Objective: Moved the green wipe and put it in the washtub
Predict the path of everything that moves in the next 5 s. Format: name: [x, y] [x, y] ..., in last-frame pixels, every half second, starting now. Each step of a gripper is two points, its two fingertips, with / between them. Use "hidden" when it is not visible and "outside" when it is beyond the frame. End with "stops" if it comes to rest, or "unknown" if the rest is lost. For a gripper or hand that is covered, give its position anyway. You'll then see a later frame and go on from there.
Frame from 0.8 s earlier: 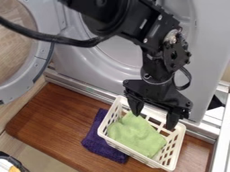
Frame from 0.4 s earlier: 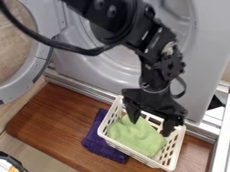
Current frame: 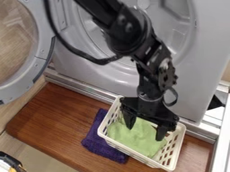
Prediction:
green cloth: [137, 134] [137, 134] [136, 136] [136, 138] [135, 139] [136, 132] [133, 113] [129, 86] [131, 68] [136, 57] [141, 54]
black robot gripper: [130, 129]/[158, 141] [128, 136]/[154, 148] [127, 141]/[145, 149] [128, 144]/[139, 148] [130, 144]/[136, 146] [131, 130]/[137, 132] [126, 109]/[133, 111] [123, 81]/[130, 83] [126, 64]/[133, 65] [132, 53]/[138, 54] [138, 51]/[144, 52]

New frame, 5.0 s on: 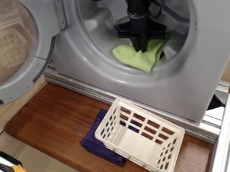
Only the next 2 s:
black robot gripper: [138, 51]/[144, 52] [132, 57]/[150, 58] [124, 60]/[150, 62] [112, 62]/[140, 63] [100, 63]/[129, 64]

